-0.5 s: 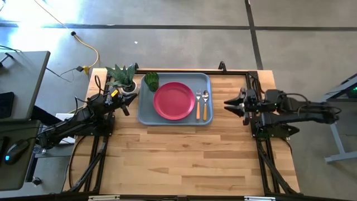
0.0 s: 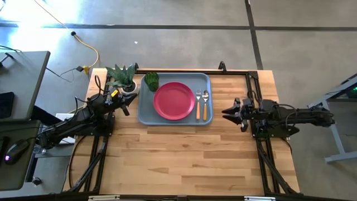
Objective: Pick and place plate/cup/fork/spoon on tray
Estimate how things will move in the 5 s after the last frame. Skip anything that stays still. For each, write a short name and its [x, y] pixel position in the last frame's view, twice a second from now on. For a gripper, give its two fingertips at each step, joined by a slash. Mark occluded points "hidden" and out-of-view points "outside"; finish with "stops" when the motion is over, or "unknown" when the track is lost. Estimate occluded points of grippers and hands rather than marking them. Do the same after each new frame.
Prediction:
robot's left gripper: [138, 95]/[138, 95] [138, 95]/[138, 95] [138, 95]/[138, 95] [138, 95]/[138, 95] [138, 95]/[138, 95] [138, 95]/[138, 95] [131, 87]/[131, 87] [132, 88]/[132, 88] [138, 95]/[138, 95] stops

